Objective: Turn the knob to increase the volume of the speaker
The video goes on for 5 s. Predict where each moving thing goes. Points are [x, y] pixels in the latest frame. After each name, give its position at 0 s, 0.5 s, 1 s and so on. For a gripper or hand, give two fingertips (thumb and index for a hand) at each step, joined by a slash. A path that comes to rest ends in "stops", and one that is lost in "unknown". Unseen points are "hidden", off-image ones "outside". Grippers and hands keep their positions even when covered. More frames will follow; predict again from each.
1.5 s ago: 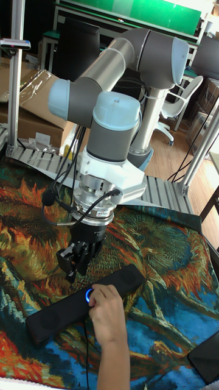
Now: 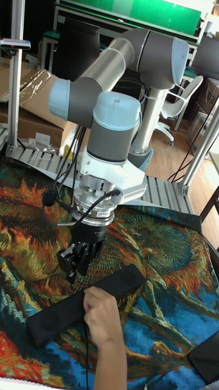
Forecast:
black two-finger gripper: [72, 283]/[83, 275] [75, 284]/[88, 277] [79, 286]/[92, 279] [82, 287]/[96, 280] [84, 288]/[98, 281] [87, 288]/[101, 282] [87, 289]/[101, 283] [87, 290]/[101, 284] [87, 293]/[102, 287] [88, 298]/[104, 292] [89, 302]/[105, 296]

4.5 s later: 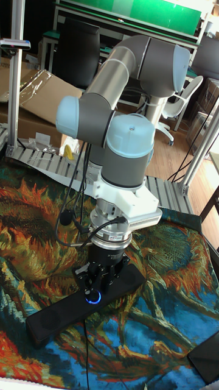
black two-finger gripper: [88, 298]/[104, 292] [89, 302]/[105, 296] [88, 302]/[104, 296] [88, 302]/[104, 296] [88, 301]/[103, 295] [88, 300]/[103, 294] [88, 300]/[102, 294] [89, 300]/[101, 295] [88, 299]/[98, 295] [88, 300]/[97, 296] [86, 301]/[96, 298]

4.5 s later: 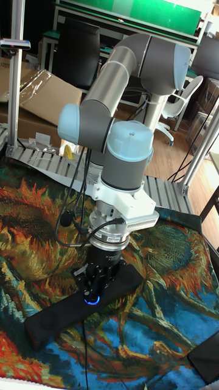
black speaker with blue-lit knob: [85, 306] [84, 307] [82, 309] [80, 311] [78, 313] [77, 314] [76, 315] [75, 317] [76, 317] [78, 317] [79, 317]
black two-finger gripper: [88, 300]/[97, 296] [86, 301]/[96, 298] [85, 303]/[95, 300] [82, 304]/[93, 302] [79, 305]/[90, 304] [78, 307]/[89, 306] [76, 308]/[88, 308] [75, 309]/[87, 310] [76, 309]/[88, 310] [77, 309]/[90, 310] [78, 309]/[91, 309]

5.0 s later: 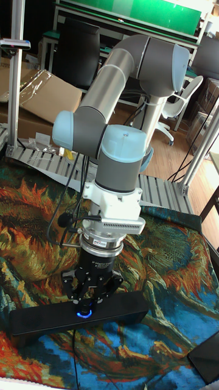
black two-finger gripper: [78, 309]/[91, 309] [78, 310]/[91, 309] [78, 311]/[91, 308] [80, 311]/[93, 306] [82, 311]/[95, 304] [81, 314]/[93, 305] [81, 316]/[91, 306] [82, 316]/[91, 306] stops

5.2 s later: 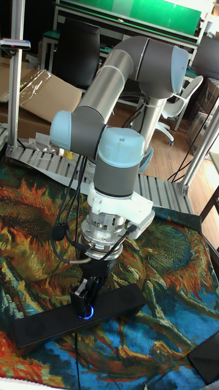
black speaker with blue-lit knob: [80, 318] [79, 317] [77, 318] [77, 321] [77, 323] [78, 326] [79, 328] [80, 330] [79, 332] [76, 335] [74, 339]
black two-finger gripper: [82, 317]/[91, 307] [82, 315]/[90, 308] [78, 316]/[87, 311] [76, 317]/[86, 313] [75, 319]/[86, 316] [76, 321]/[88, 319] [76, 323]/[89, 321] [77, 325]/[90, 324] [76, 327]/[89, 326] [75, 328]/[88, 327] [73, 330]/[87, 329]
human hand: outside outside outside outside outside outside outside [127, 365]/[134, 354] [126, 362]/[133, 350] [124, 357]/[132, 344] [122, 352]/[130, 338]

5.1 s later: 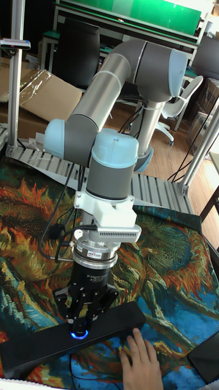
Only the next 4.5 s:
black speaker with blue-lit knob: [73, 339] [74, 338] [75, 336] [75, 335] [74, 335] [73, 336] [75, 337] [79, 339] [80, 340] [80, 342]
black two-finger gripper: [73, 330]/[86, 330] [73, 328]/[87, 328] [74, 326]/[87, 327] [74, 325]/[87, 326] [73, 326]/[87, 328] [72, 327]/[86, 330] [74, 329]/[89, 331] [78, 330]/[94, 331] [78, 328]/[94, 330] [78, 327]/[94, 329]

